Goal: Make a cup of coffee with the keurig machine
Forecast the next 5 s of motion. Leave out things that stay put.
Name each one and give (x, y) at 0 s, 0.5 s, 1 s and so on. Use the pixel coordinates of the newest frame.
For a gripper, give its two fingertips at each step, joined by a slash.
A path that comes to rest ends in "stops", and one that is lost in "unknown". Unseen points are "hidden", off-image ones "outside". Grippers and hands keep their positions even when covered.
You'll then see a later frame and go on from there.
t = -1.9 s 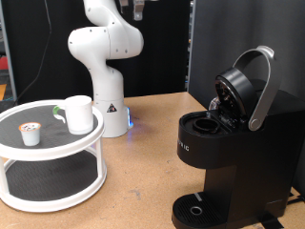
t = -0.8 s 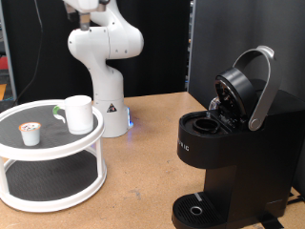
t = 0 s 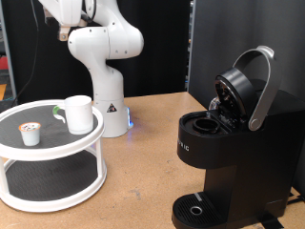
gripper: (73, 34)/(62, 24) (59, 38)/(49, 27) (49, 33)/(42, 27) (46, 36)/(40, 30) (34, 44)/(31, 37) (33, 49)/(28, 42) (36, 76)/(30, 67) (33, 101)/(27, 91) (31, 119)/(24, 106) (28, 126)/(23, 114) (29, 130)/(24, 118)

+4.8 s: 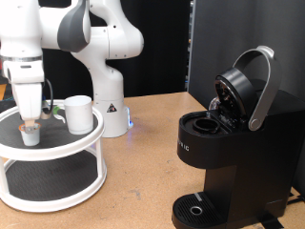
white coffee pod with orange rim: (30, 134) (30, 134) (30, 134) (30, 130) (33, 114) (42, 106) (71, 102) (94, 99) (118, 96) (135, 95) (149, 93)
gripper: (29, 128)/(24, 117) (29, 132)/(24, 120) (29, 136)/(24, 123) (30, 135)/(26, 126) (31, 129)/(28, 123) (30, 104)/(26, 99) (49, 104)/(47, 99) (67, 101)/(67, 97) (104, 93)/(104, 91) (116, 94)/(115, 92) (140, 91)/(139, 90)

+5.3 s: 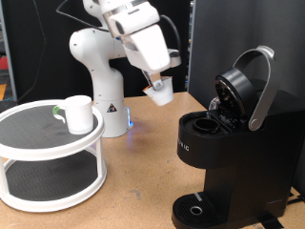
white coffee pod with orange rim: (160, 92) (170, 92) (176, 90) (187, 86) (195, 94) (201, 102) (203, 107) (204, 111) (205, 116) (206, 118) (206, 119)
gripper: (142, 90)/(142, 90) (163, 88)/(161, 88) (170, 91)/(168, 90) (177, 80)/(175, 79) (187, 84)/(185, 83) (195, 94)/(193, 93) (201, 100)/(198, 99) (202, 105)/(199, 104) (200, 110)/(197, 109) (203, 116)/(201, 114) (206, 117)/(204, 116)

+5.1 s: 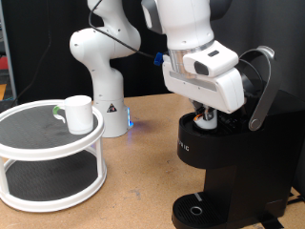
gripper: (206, 117)/(204, 116) (206, 118)/(204, 117) (208, 124)/(199, 120) (219, 130)/(196, 120) (223, 125)/(197, 116) (219, 105)/(193, 99) (208, 96)/(181, 89) (202, 100)/(176, 92) (200, 105)/(174, 96) (200, 106)/(175, 97) (202, 109)/(177, 99)

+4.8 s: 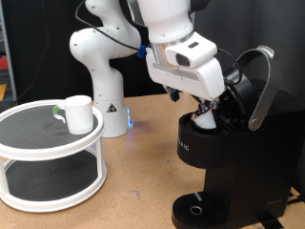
gripper: (202, 107)/(177, 97) (202, 112)/(178, 102) (204, 114)/(179, 104) (210, 104)/(185, 98) (212, 86)/(186, 84) (211, 84)/(188, 85) (205, 77)/(188, 77) (196, 63)/(179, 62) (192, 64)/(176, 60) (203, 61)/(187, 56) (232, 57)/(212, 53)

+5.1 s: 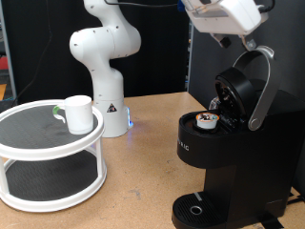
gripper: (236, 56)/(216, 53) (253, 46)/(233, 44) (266, 37)/(259, 37) (269, 45)/(269, 45) (268, 45)/(268, 45) (267, 49)/(267, 49) (271, 42)/(271, 42) (269, 46)/(269, 46) (268, 50)/(268, 50) (271, 45)/(271, 45) (272, 48)/(271, 48)

